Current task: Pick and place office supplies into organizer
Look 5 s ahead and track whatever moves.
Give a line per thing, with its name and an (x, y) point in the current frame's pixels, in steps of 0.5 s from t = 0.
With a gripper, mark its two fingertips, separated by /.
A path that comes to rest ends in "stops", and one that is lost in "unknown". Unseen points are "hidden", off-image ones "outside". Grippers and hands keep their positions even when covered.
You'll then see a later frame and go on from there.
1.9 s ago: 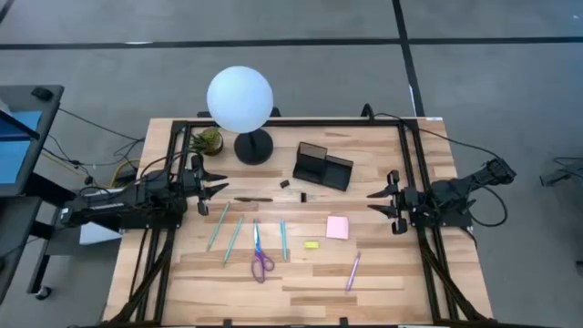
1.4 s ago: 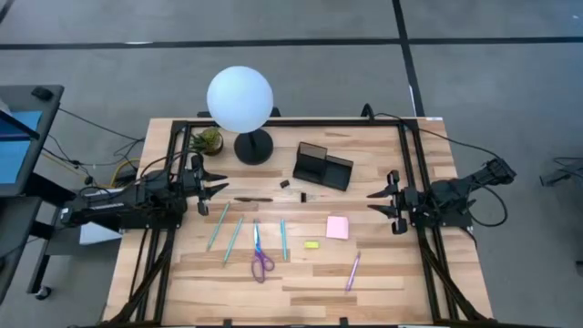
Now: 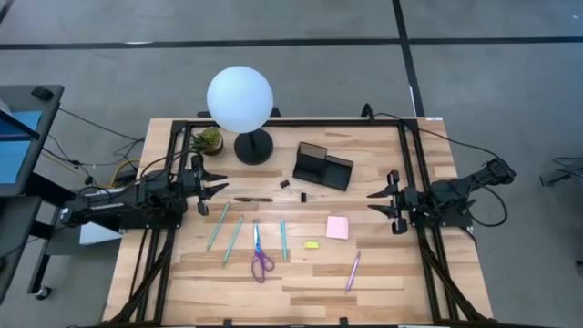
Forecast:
robot's left gripper: (228, 177)/(229, 183) (228, 177)/(229, 183) (228, 177)/(229, 183) (228, 177)/(228, 182) (225, 168)/(227, 173) (223, 167)/(225, 173) (238, 163)/(239, 170) (267, 189)/(267, 194) (271, 197)/(272, 202) (268, 196)/(268, 200) (272, 194)/(272, 196)
robot's right gripper: (368, 205)/(367, 197) (368, 205)/(367, 197) (368, 205)/(367, 197) (368, 205)/(367, 197) (368, 205)/(367, 197) (386, 182)/(385, 174) (377, 169)/(378, 161) (352, 175)/(353, 169) stops

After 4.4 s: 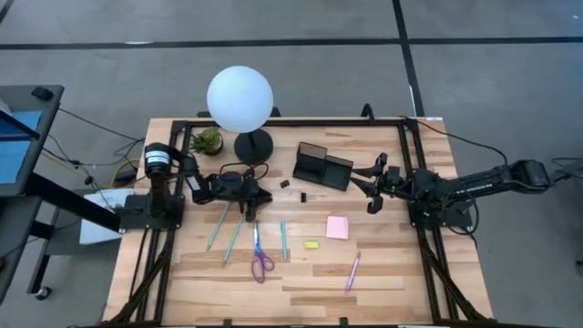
black pen: (253, 200) (254, 199) (281, 183) (316, 168) (319, 169) (310, 178) (308, 185) (306, 190) (305, 194) (306, 187) (321, 164)
robot's left gripper: (269, 195)/(269, 199) (269, 196)/(269, 197) (301, 179)/(301, 180) (323, 167)/(323, 169) (320, 168)/(320, 169) (314, 172)/(314, 174) (313, 179)/(312, 180) (311, 184)/(310, 186) (310, 194)/(309, 195) (310, 186)/(309, 187) (329, 160)/(329, 161)
robot's right gripper: (349, 177)/(351, 170) (349, 177)/(351, 170) (342, 181)/(344, 174) (321, 176)/(324, 170) (317, 174)/(319, 168) (297, 180)/(299, 173) (297, 182)/(299, 174) (296, 186)/(297, 178) (296, 190)/(297, 182) (307, 164)/(312, 158) (343, 147)/(350, 144)

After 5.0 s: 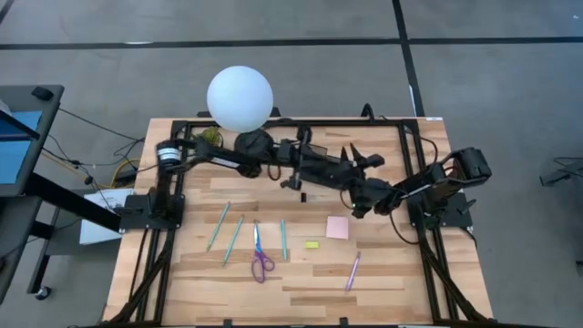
black pen: (321, 164) (325, 144) (332, 147) (332, 148) (327, 148) (321, 152) stops
robot's left gripper: (329, 160)/(329, 161) (335, 140)/(335, 141) (342, 143)/(341, 144) (344, 141)/(344, 143) (339, 136)/(340, 140) (342, 139)/(345, 146) (325, 140)/(327, 148) (241, 157)/(245, 163) (223, 201)/(228, 205) (223, 213)/(228, 217) (233, 221)/(238, 225)
robot's right gripper: (343, 147)/(350, 144) (354, 146)/(360, 142) (356, 149)/(362, 145) (356, 149)/(362, 145) (356, 149)/(362, 145) (356, 149)/(362, 145) (354, 155)/(360, 151) (355, 162)/(362, 157) (355, 154)/(362, 150) (341, 143)/(347, 139) (338, 139)/(344, 134)

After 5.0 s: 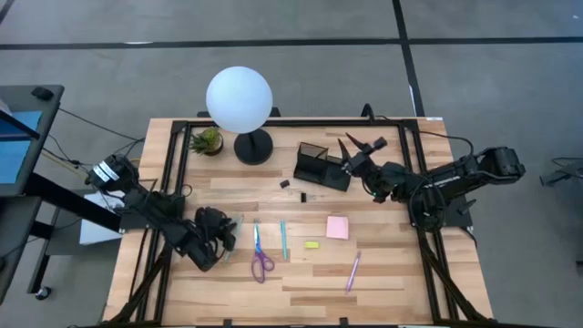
green pencil: (223, 230) (228, 230) (228, 230) (224, 227) (228, 221) (243, 219) (255, 228) (260, 234) (259, 236) (250, 231) (243, 229)
robot's left gripper: (233, 221)/(238, 225) (234, 218)/(239, 222) (229, 214)/(234, 218) (231, 214)/(231, 215) (240, 207)/(240, 207) (250, 204)/(250, 204) (256, 217)/(256, 217) (260, 238)/(262, 242) (257, 241)/(261, 249) (249, 233)/(252, 240) (243, 223)/(246, 230)
robot's right gripper: (338, 139)/(344, 134) (334, 139)/(340, 134) (332, 140)/(338, 134) (330, 140)/(336, 134) (312, 171)/(314, 163) (284, 191)/(285, 184) (265, 200)/(265, 191) (266, 199)/(265, 191) (265, 191)/(265, 183) (272, 214)/(269, 206) (262, 219)/(257, 209)

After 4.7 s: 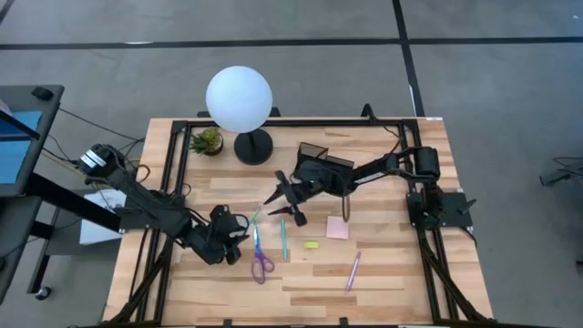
green pencil: (245, 227) (242, 230) (239, 233) (239, 233) (235, 229) (218, 209) (213, 199) (210, 193) stops
light blue pencil: (233, 241) (233, 241) (233, 240) (234, 240) (235, 237) (239, 225) (248, 217) (252, 213) stops
robot's left gripper: (247, 228)/(250, 235) (241, 223)/(244, 229) (234, 219)/(237, 225) (227, 208)/(229, 214) (227, 208)/(229, 214) (227, 208)/(229, 214) (219, 197)/(222, 203) (218, 199)/(221, 206) (217, 201)/(220, 206) (210, 198)/(214, 203) (210, 199)/(214, 204)
robot's right gripper: (267, 215)/(263, 206) (257, 219)/(252, 210) (255, 219)/(249, 211) (258, 222)/(252, 214) (257, 225)/(255, 223) (251, 225)/(251, 225) (268, 207)/(268, 207) (257, 225)/(256, 222) (257, 203)/(251, 193) (257, 194)/(249, 186) (239, 195)/(235, 187)

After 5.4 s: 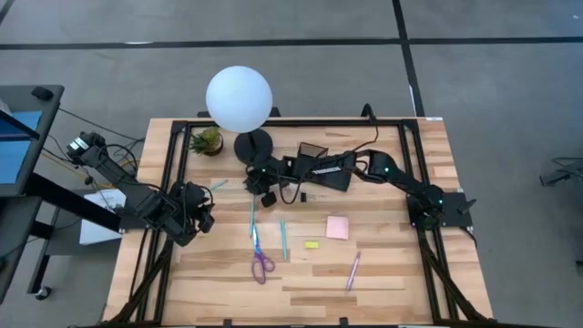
light blue pencil: (252, 213) (250, 220) (248, 224) (245, 223) (244, 223) (244, 223) (244, 222) (243, 221) (242, 220) (245, 213) (248, 205)
robot's right gripper: (245, 189)/(243, 184) (259, 192)/(259, 192) (280, 213)/(280, 213) (264, 213)/(264, 213) (266, 218)/(262, 209) (265, 220)/(262, 212) (267, 217)/(265, 210) (269, 218)/(268, 213) (268, 216)/(268, 215) (274, 214)/(274, 214) (292, 184)/(293, 184)

